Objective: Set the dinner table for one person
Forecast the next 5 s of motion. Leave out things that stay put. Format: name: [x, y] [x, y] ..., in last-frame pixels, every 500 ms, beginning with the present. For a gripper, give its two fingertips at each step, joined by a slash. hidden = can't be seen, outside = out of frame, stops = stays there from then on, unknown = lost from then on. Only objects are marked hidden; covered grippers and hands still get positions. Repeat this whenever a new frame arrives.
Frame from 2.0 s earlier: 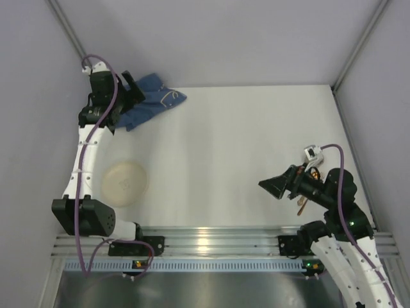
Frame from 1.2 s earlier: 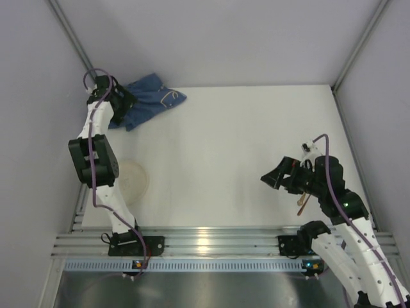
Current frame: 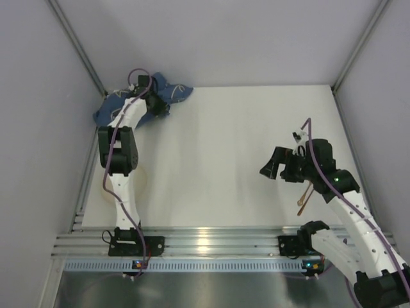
blue cloth placemat: [141, 101] [192, 132] [197, 135] [197, 135] [197, 135] [214, 141] [223, 144] stops
cream round plate: [125, 184] [125, 184] [125, 184] [125, 184] [125, 184] [125, 184] [125, 184] [125, 184] [125, 184] [125, 182] [128, 171]
robot's left gripper: [168, 111]/[168, 111] [220, 145]/[238, 137] [167, 123]/[185, 112] [158, 137]/[175, 126] [151, 138]/[167, 127] [145, 142]/[161, 130] [119, 162]/[136, 146] [112, 199]/[125, 179] [121, 213]/[129, 192] [121, 214]/[126, 196] [120, 193]/[120, 193]
robot's right gripper: [261, 170]/[281, 173] [260, 174]/[278, 175] [251, 150]/[270, 153] [242, 143]/[257, 147] [245, 142]/[248, 143] [270, 153]/[270, 153] [284, 144]/[289, 146] [270, 145]/[285, 149] [261, 158]/[277, 162] [255, 163]/[271, 165] [256, 165]/[272, 168]

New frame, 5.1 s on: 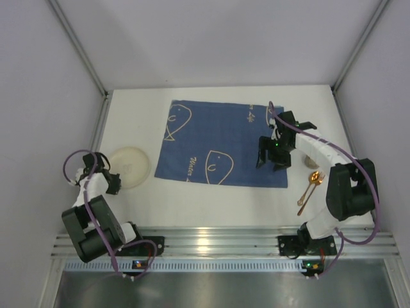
cream round plate: [128, 167] [164, 120] [216, 122] [226, 137] [212, 136] [209, 137] stops
small beige cup: [313, 160] [313, 160] [313, 160] [313, 160] [313, 160] [313, 160] [302, 141] [287, 115] [263, 115] [262, 123] [264, 124]
robot's left gripper: [119, 188]/[119, 188] [148, 126]/[148, 126] [217, 139]/[217, 139] [206, 139]/[206, 139] [167, 137]/[179, 130] [161, 152]/[171, 146] [158, 160]/[167, 155] [153, 151]/[165, 145] [147, 156]/[159, 149] [146, 148]/[159, 142] [175, 144]/[188, 141]
robot's right gripper: [257, 167]/[273, 170] [260, 161]/[277, 164] [293, 156]/[312, 165] [297, 161]/[317, 171] [304, 147]/[322, 158] [297, 153]/[312, 162] [302, 157]/[303, 157] [283, 119]/[284, 119] [254, 123]/[255, 123] [251, 122]/[267, 124] [305, 158]/[323, 168]

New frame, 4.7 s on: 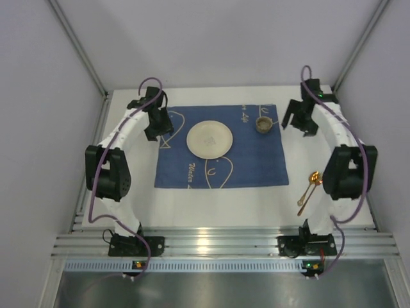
gold spoon: [308, 187] [308, 187] [308, 187] [308, 186] [310, 182] [265, 151] [249, 150] stops
copper fork: [311, 193] [311, 193] [311, 193] [312, 193] [313, 193] [313, 193] [313, 193] [313, 193] [313, 193] [313, 193] [300, 175]
robot's left gripper: [157, 140]/[170, 135] [181, 145]/[194, 143] [179, 155]/[192, 152] [179, 153]/[191, 150] [180, 146]/[193, 143] [178, 146]/[191, 143] [164, 150]/[178, 146] [162, 153]/[176, 150] [167, 149]/[181, 147] [159, 158]/[173, 154] [150, 164]/[165, 159]
robot's right gripper: [285, 129]/[303, 135] [307, 179]/[317, 185] [306, 183]/[311, 186] [309, 186]/[312, 188] [312, 179]/[312, 179] [261, 132]/[261, 132] [247, 147]/[250, 147] [265, 153]/[282, 155] [308, 184]/[323, 194] [312, 189]/[321, 196] [311, 189]/[311, 189]

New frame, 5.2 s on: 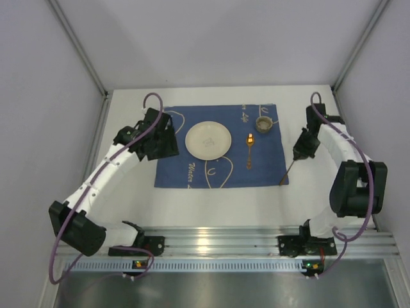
copper fork: [292, 164] [267, 132] [263, 135] [238, 128] [197, 129] [172, 141] [174, 147] stops
robot's left gripper: [163, 156]/[178, 153] [232, 142]/[245, 142] [252, 147]/[261, 147] [254, 147]/[254, 147] [182, 143]/[182, 143] [176, 154]/[177, 154] [173, 165]/[178, 157] [147, 156]/[157, 149] [106, 133]/[121, 124] [125, 174]/[144, 167] [133, 153]/[152, 149]
robot's right gripper: [295, 159]/[296, 159] [274, 121]/[274, 121] [269, 125]/[270, 125] [258, 117]/[273, 132] [272, 122]/[287, 139] [271, 121]/[286, 138] [273, 126]/[288, 143] [274, 127]/[289, 143] [277, 123]/[293, 138] [276, 142]/[293, 154] [285, 141]/[306, 147]

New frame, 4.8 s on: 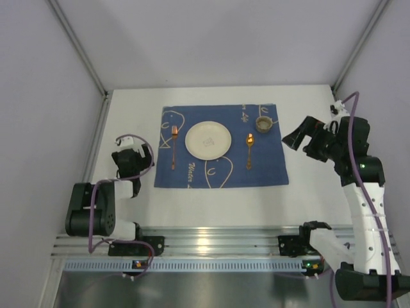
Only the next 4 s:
robot's left gripper: [129, 160]/[148, 155] [135, 152]/[155, 150] stops
robot's right gripper: [284, 139]/[304, 147] [283, 152]/[304, 153] [284, 154]/[306, 153] [284, 145]/[306, 143] stops

